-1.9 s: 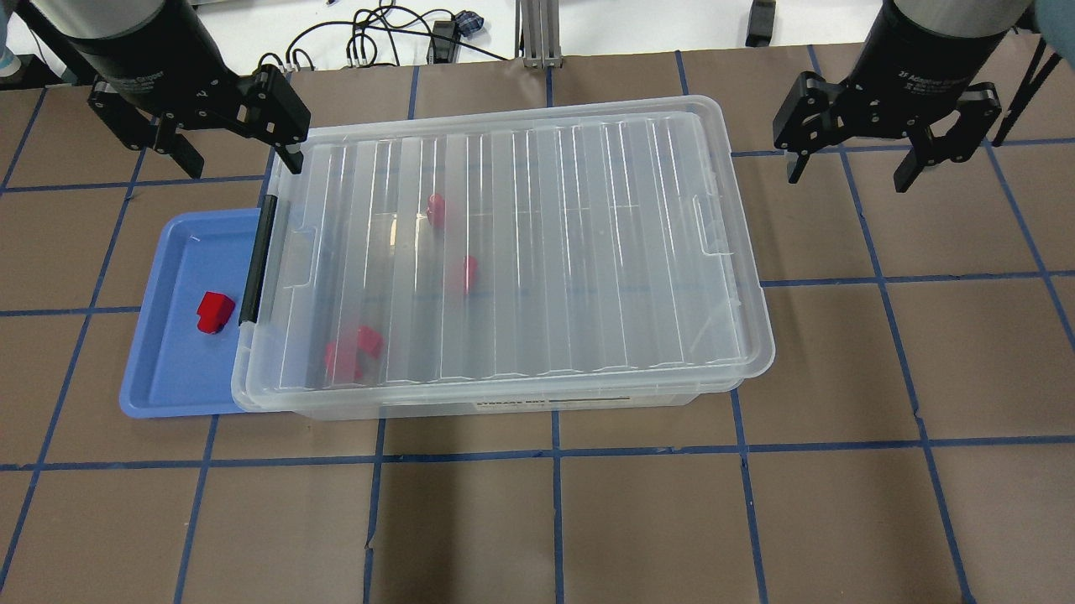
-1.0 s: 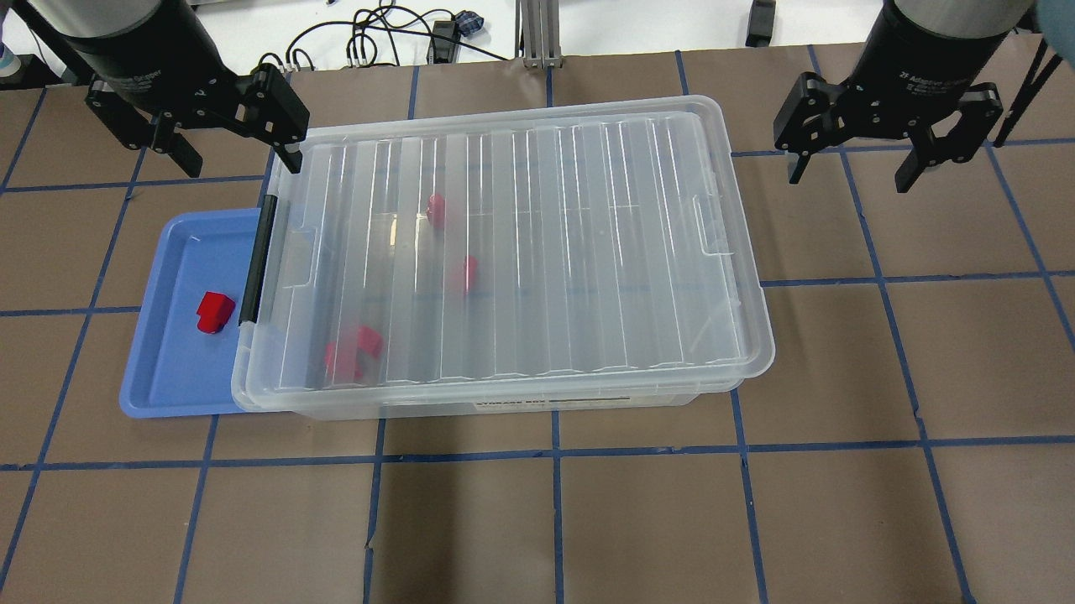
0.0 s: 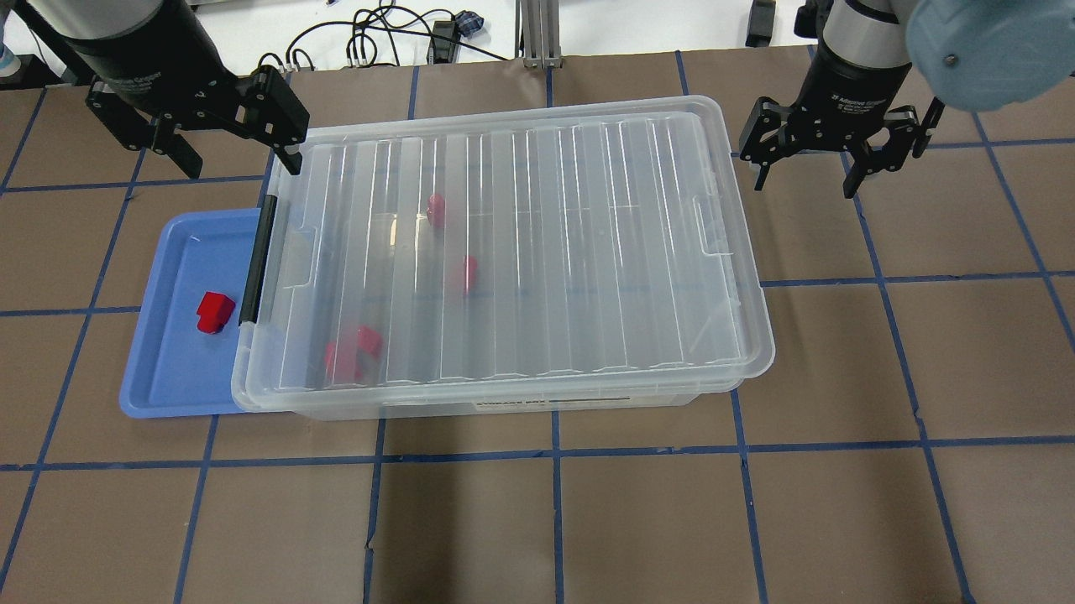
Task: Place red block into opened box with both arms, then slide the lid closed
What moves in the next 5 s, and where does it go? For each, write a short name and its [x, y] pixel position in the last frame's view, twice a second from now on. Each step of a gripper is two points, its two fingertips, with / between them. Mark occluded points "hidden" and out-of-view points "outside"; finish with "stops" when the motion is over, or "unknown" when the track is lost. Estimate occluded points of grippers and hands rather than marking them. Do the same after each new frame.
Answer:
clear plastic lid: [504, 252] [504, 252] [504, 252] [512, 250] [522, 249] [567, 247] [612, 245] [650, 242] [678, 242] [689, 242] [692, 241]
robot's left gripper: [202, 170]/[294, 166] [205, 175]/[296, 172] [204, 175]/[295, 171] [199, 167]/[291, 163] [197, 168]/[289, 164] [200, 170]/[291, 166] [201, 171]/[292, 167] [206, 167]/[295, 163] [203, 169]/[293, 164] [202, 170]/[292, 165] [173, 177]/[261, 172]
robot's right gripper: [762, 184]/[844, 191] [738, 187]/[814, 194] [729, 196]/[802, 203] [726, 204]/[797, 210] [736, 200]/[806, 203] [782, 190]/[854, 189] [830, 181]/[902, 180] [868, 180]/[940, 174] [895, 180]/[967, 171] [904, 179]/[976, 167] [911, 177]/[983, 165]

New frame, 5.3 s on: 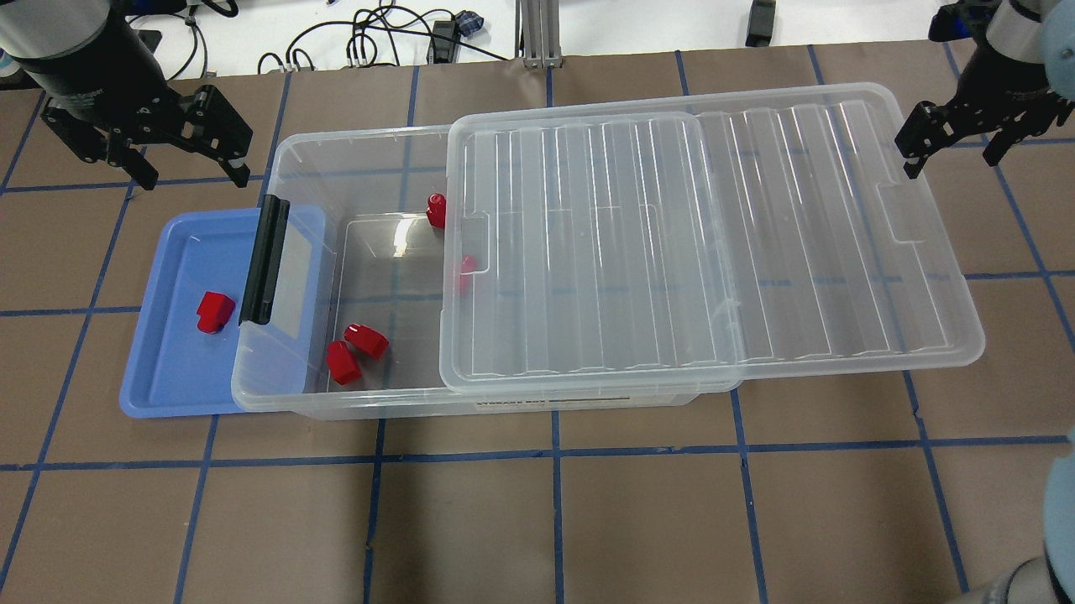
red block: [215, 312] [215, 312] [215, 312] [215, 312] [215, 312] [215, 312] [212, 312] [185, 290] [172, 242] [224, 240] [303, 260]
robot's left gripper: [158, 183]/[243, 180] [145, 195]/[226, 196] [130, 202]/[206, 206] [129, 240]/[191, 251] [159, 281]/[213, 294] [184, 299]/[233, 311] [198, 305]/[231, 313] [186, 290]/[206, 295] [150, 238]/[173, 241] [245, 217]/[271, 219] [329, 247]/[354, 246]
robot's right gripper: [913, 172]/[986, 160] [938, 158]/[1025, 149] [932, 158]/[1030, 155] [927, 171]/[1023, 167] [926, 173]/[1021, 170] [925, 173]/[1020, 170] [927, 173]/[1024, 170] [927, 170]/[1023, 167] stops

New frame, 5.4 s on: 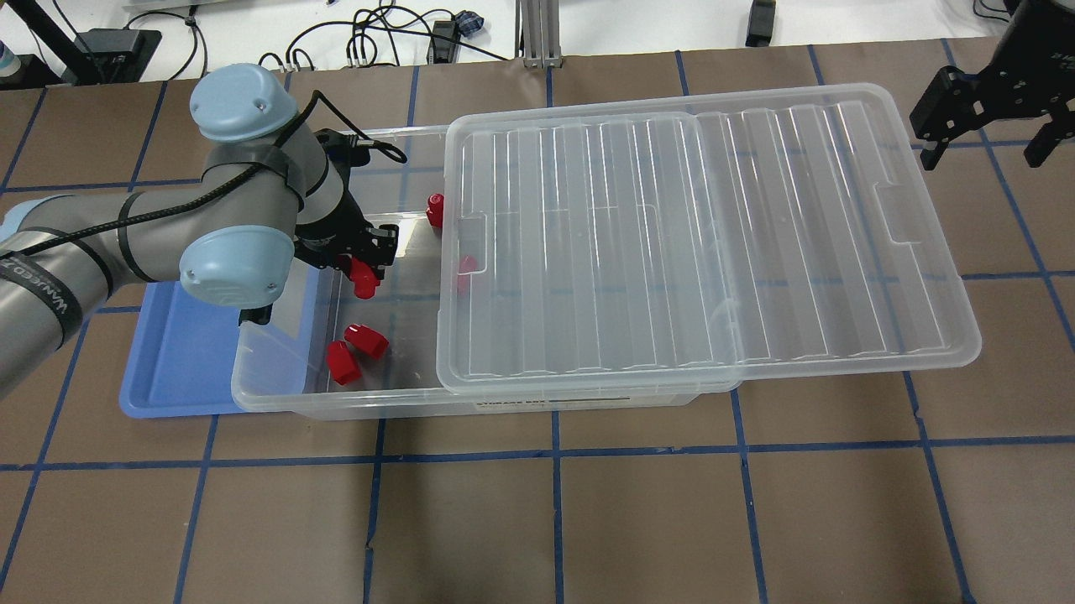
clear plastic lid: [690, 240] [690, 240] [690, 240] [690, 240] [690, 240] [690, 240] [690, 240] [690, 240] [690, 240] [690, 240] [659, 242]
red block: [365, 275] [378, 284] [387, 291] [391, 294] stops
robot's left gripper: [356, 272]/[380, 271] [372, 282]/[394, 281] [379, 290]/[400, 290] [380, 287]/[403, 286] [361, 260]/[407, 258] [335, 232]/[394, 229] [272, 182]/[352, 178] [253, 169]/[338, 165] stops
robot's right gripper: [929, 163]/[1026, 160] [928, 161]/[1025, 158] [929, 157]/[1026, 154] [929, 158]/[1026, 155] [929, 159]/[1025, 156] [931, 156]/[1028, 152] [952, 141]/[1046, 139] [948, 152]/[1033, 151] [959, 167]/[1040, 165] [943, 190]/[1020, 189] [924, 191]/[1000, 190]

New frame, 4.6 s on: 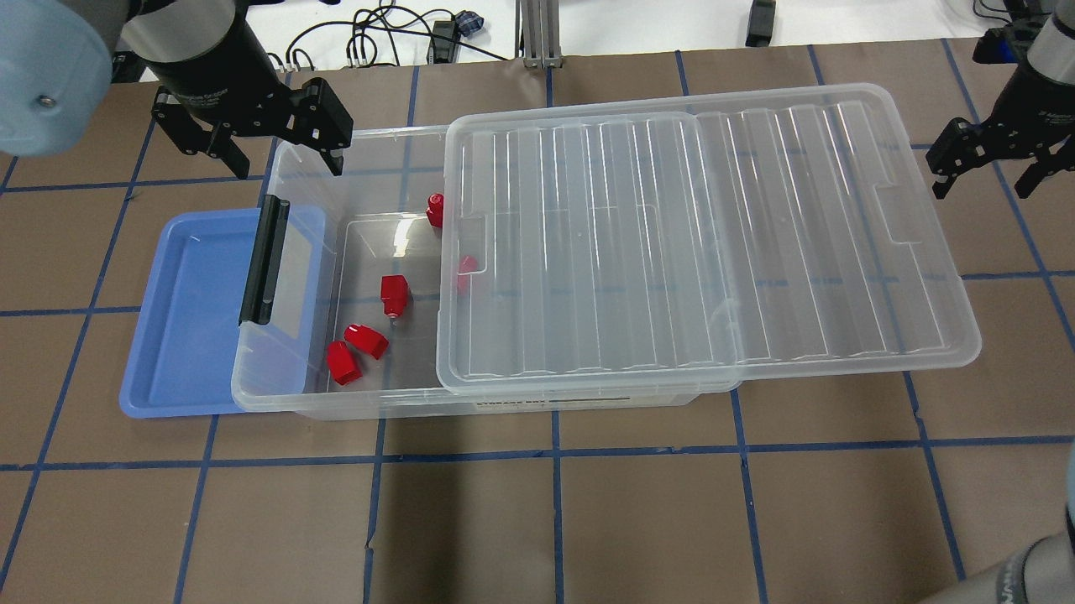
clear plastic lid: [690, 240] [654, 242] [618, 244] [581, 247] [539, 250] [515, 252] [506, 252] stops
robot's left gripper: [250, 171]/[336, 167] [249, 170]/[335, 166] [244, 171]/[330, 166] [244, 170]/[331, 165] [242, 168]/[329, 164] [241, 169]/[329, 164] [237, 177]/[326, 173] [235, 179]/[323, 175] stops
robot's right gripper: [941, 192]/[1018, 191] [919, 191]/[995, 189] [870, 186]/[946, 185] [816, 185]/[891, 188] [774, 185]/[846, 192] [753, 186]/[825, 193] [748, 180]/[821, 188] [760, 158]/[837, 166] [776, 167]/[863, 175] [779, 174]/[869, 182] [781, 180]/[873, 188]

